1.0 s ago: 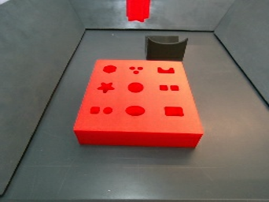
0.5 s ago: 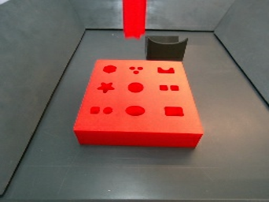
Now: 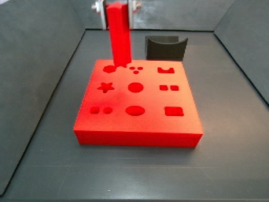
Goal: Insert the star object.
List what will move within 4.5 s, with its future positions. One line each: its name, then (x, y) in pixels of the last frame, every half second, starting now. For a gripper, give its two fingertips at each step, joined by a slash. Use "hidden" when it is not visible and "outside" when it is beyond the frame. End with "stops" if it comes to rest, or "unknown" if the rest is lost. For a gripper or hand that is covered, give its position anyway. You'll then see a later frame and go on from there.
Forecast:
red star peg: (120, 35) (114, 40) (103, 49) (104, 55) (104, 56) (104, 60) (104, 64) (103, 68) (103, 76) (102, 80)
gripper: (129, 26)/(107, 28) (123, 33)/(103, 33) (112, 44)/(95, 40) (112, 51)/(98, 46) (112, 53)/(98, 48) (111, 61)/(96, 56) (113, 63)/(98, 59) (112, 66)/(97, 61) (111, 75)/(96, 69) (110, 80)/(96, 75)

